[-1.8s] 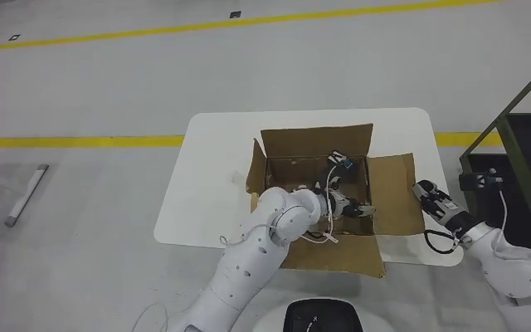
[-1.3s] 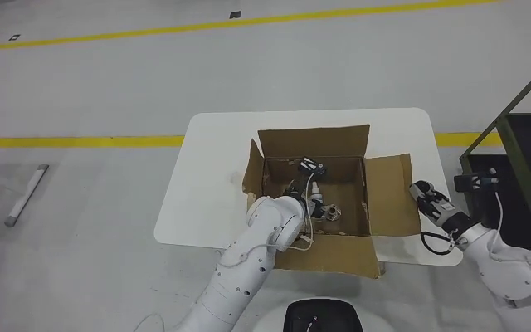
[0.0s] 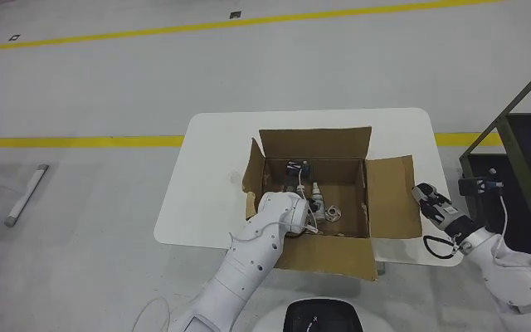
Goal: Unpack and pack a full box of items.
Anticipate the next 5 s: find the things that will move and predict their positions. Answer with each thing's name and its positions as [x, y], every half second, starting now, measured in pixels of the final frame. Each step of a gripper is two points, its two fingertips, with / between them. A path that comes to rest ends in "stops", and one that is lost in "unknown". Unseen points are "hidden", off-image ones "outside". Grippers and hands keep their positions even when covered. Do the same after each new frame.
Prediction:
clear plastic bottle: [298, 210] [297, 210] hidden hidden hidden [311, 204] [327, 194] [326, 180] [279, 160] [220, 161] hidden
robot's left gripper: [279, 196]/[321, 206] [277, 197]/[318, 207] [281, 200]/[312, 207] [279, 203]/[311, 210] [287, 199]/[315, 204] [299, 191]/[321, 197] [312, 171]/[337, 179] [316, 161]/[340, 170] [258, 132]/[286, 142] [191, 149]/[220, 154] [197, 183]/[221, 189]
robot's right gripper: [412, 188]/[412, 188] [410, 188]/[410, 188] [409, 188]/[410, 188] [409, 187]/[410, 187] [411, 185]/[411, 185] [414, 181]/[414, 181] [412, 177]/[416, 176] [424, 174]/[462, 164] [406, 179]/[446, 162] [388, 188]/[425, 169] [389, 190]/[424, 170]

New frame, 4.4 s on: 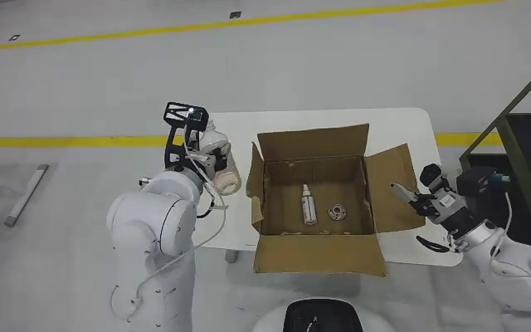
brown cardboard box: [316, 197] [316, 197] [316, 197] [316, 197] [316, 197] [316, 197] [316, 197] [316, 197] [314, 197] [308, 196] [304, 195]
clear plastic bottle: [220, 161] hidden hidden hidden hidden [223, 212] [229, 212] [234, 212] [234, 212] [228, 212] [223, 212]
small white spray bottle: [309, 206] [309, 206] [309, 206] [309, 206] [309, 206] [309, 206] [309, 206] [309, 206] [310, 206] [297, 204] [277, 202]
round metal flange: [337, 212] [337, 212] [337, 212] [337, 212] [337, 212] [337, 212] [337, 212] [337, 212] [337, 212] [317, 211] [290, 212]
robot's left gripper: [200, 140]/[229, 146] [193, 179]/[217, 185] [200, 185]/[223, 191] [196, 188]/[218, 194] [196, 192]/[217, 200] [204, 194]/[224, 202] [193, 181]/[233, 195] [173, 136]/[226, 144] [251, 134]/[264, 141] [249, 163]/[249, 163] [243, 140]/[265, 151]
robot's right gripper: [390, 187]/[428, 168] [388, 189]/[424, 169] [390, 190]/[420, 165] [386, 189]/[407, 168] [392, 176]/[392, 176] [385, 175]/[386, 175] [381, 174]/[381, 174] [371, 176]/[371, 176] [372, 178]/[372, 177] [370, 181]/[370, 181] [375, 181]/[375, 181]

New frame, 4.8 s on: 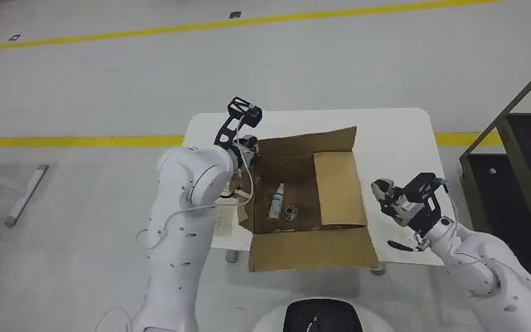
brown cardboard box: [304, 195] [304, 195] [304, 195] [304, 195] [304, 195] [304, 192] [304, 186] [304, 182] [306, 184] [308, 186] [310, 187]
small white spray bottle: [276, 203] [279, 202] [282, 201] [283, 201] [283, 201] [282, 198] [282, 196] [282, 195] [283, 196] stops
robot's left gripper: [255, 146]/[256, 146] [225, 134]/[269, 157] [216, 141]/[263, 163] [211, 152]/[255, 175] [209, 149]/[254, 171] stops
robot's right gripper: [371, 183]/[371, 183] [369, 179]/[380, 172] [349, 206]/[385, 167] [344, 227]/[370, 177] [343, 233]/[361, 182] [340, 226]/[357, 179] [346, 198]/[353, 187] [370, 180]/[371, 180] [389, 185]/[389, 185] [393, 183]/[393, 183] [401, 194]/[401, 194]

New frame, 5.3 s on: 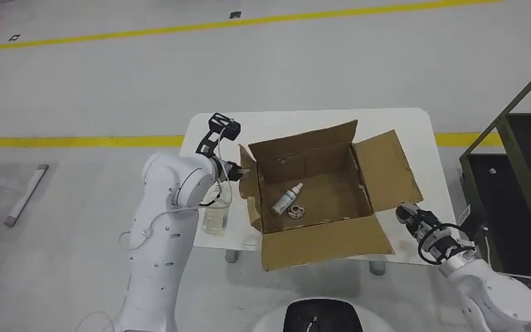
robot's left gripper: [207, 151]/[251, 175] [197, 157]/[240, 181] [187, 164]/[228, 184] [189, 165]/[231, 183] [182, 152]/[228, 169] stops
robot's right gripper: [401, 203]/[401, 203] [401, 205]/[401, 206] [397, 208]/[397, 209] [401, 204]/[399, 209] [463, 176]/[449, 198] [402, 173]/[420, 171] [394, 170]/[394, 170] [370, 161]/[371, 161] [363, 156]/[364, 156] [318, 136]/[318, 136] [318, 125]/[318, 125]

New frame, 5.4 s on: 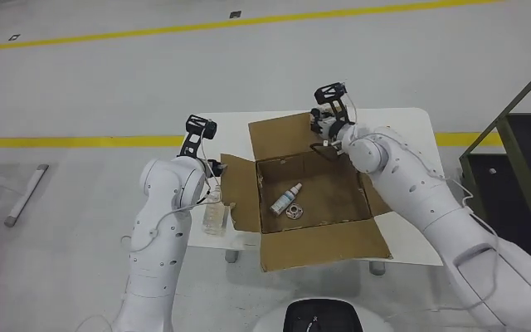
robot's left gripper: [182, 153]/[229, 168] [182, 153]/[229, 168] [182, 153]/[229, 168] [188, 155]/[234, 172] [185, 155]/[230, 173] [183, 144]/[232, 159] [166, 139]/[218, 147] stops
robot's right gripper: [310, 116]/[310, 116] [367, 98]/[376, 96] [392, 147]/[425, 150] [382, 157]/[399, 159] [389, 169]/[390, 169] [396, 151]/[417, 153] [322, 164]/[360, 149] [314, 169]/[352, 155] [314, 175]/[357, 178] [312, 174]/[355, 179] [289, 178]/[333, 187]

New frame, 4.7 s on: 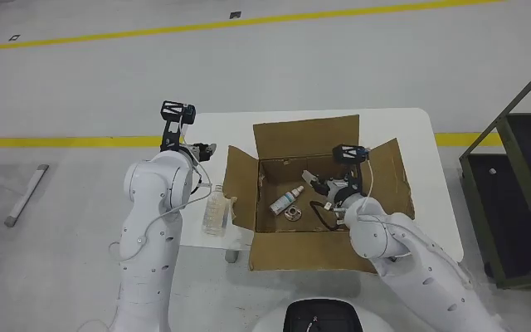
robot's left gripper: [166, 139]/[218, 147] [166, 139]/[218, 147] [152, 155]/[205, 154] stops
robot's right gripper: [301, 173]/[345, 176] [285, 184]/[328, 191] [284, 184]/[327, 191] [269, 193]/[311, 198] [273, 193]/[292, 196] [269, 197]/[288, 202] [267, 194]/[292, 202] [263, 192]/[300, 203] [276, 195]/[292, 200] [286, 196]/[289, 197] [273, 194]/[305, 200]

